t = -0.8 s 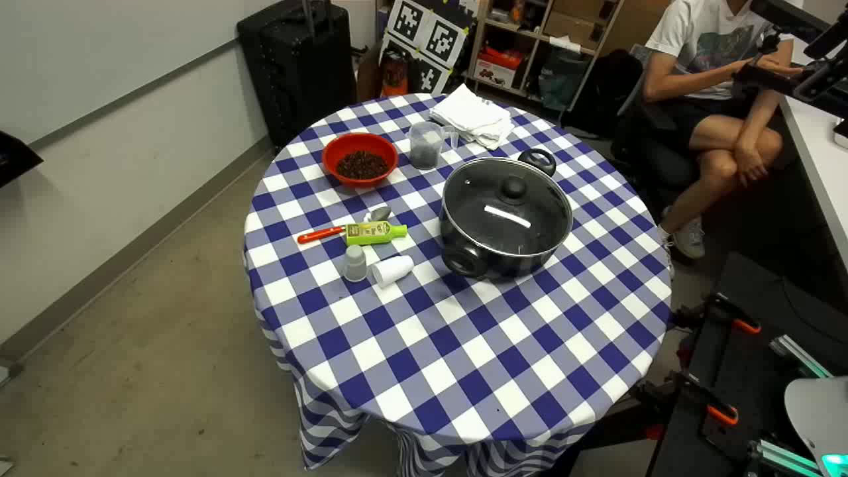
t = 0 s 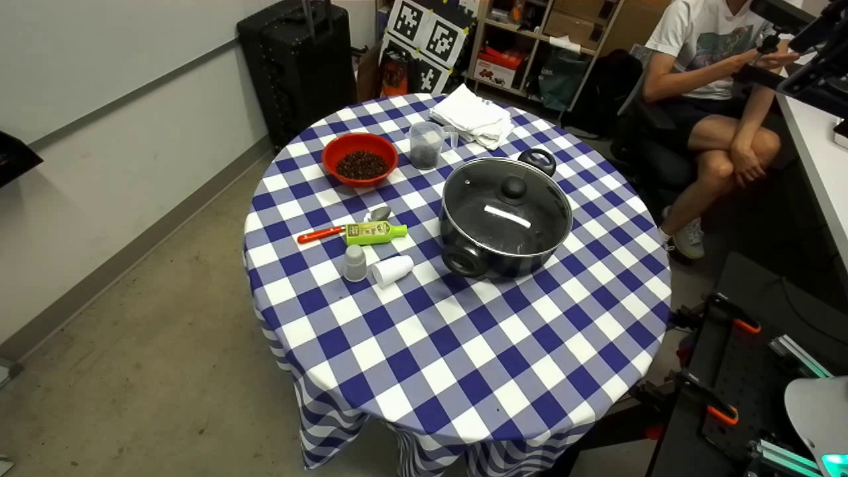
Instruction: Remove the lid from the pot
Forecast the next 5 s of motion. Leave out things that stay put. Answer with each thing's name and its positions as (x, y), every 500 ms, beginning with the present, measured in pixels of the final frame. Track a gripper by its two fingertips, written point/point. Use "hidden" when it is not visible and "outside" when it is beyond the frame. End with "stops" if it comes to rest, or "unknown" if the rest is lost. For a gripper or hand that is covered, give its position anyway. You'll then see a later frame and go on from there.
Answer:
glass pot lid with black knob: (507, 205) (507, 205) (507, 205) (507, 205) (507, 205) (507, 205) (507, 205) (507, 205) (507, 205) (507, 201) (530, 167)
gripper: (795, 47)/(784, 88) (680, 45)/(680, 92) (568, 91)/(583, 133) (528, 139)/(546, 176) (523, 152)/(539, 187) (522, 155)/(532, 191) (518, 163)/(525, 199) (514, 171)/(520, 206) (513, 180)/(517, 202) (512, 180)/(515, 198) (527, 142)/(530, 159)

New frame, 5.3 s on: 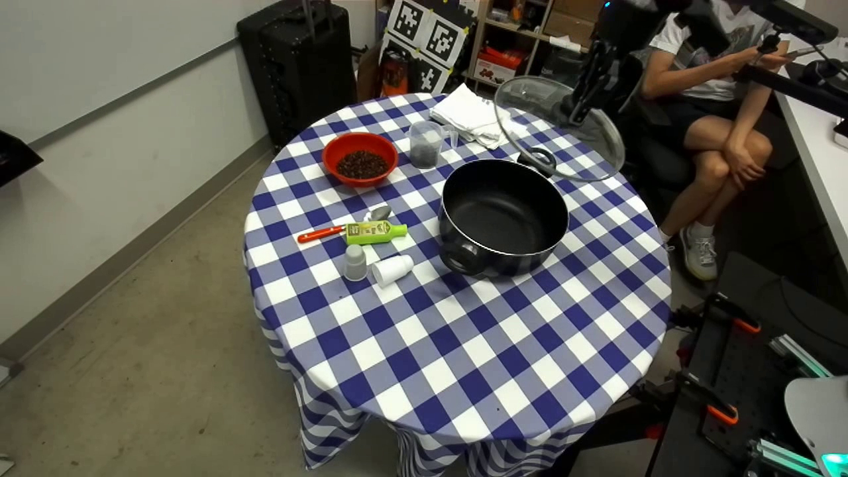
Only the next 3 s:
glass pot lid with black knob: (559, 127) (637, 145) (643, 185) (627, 208) (618, 218) (610, 229) (609, 231)
gripper: (573, 104)/(573, 121) (664, 124)/(658, 137) (659, 169)/(649, 178) (640, 198)/(628, 205) (627, 206)/(615, 213) (622, 213)/(609, 220) (622, 215)/(609, 222)

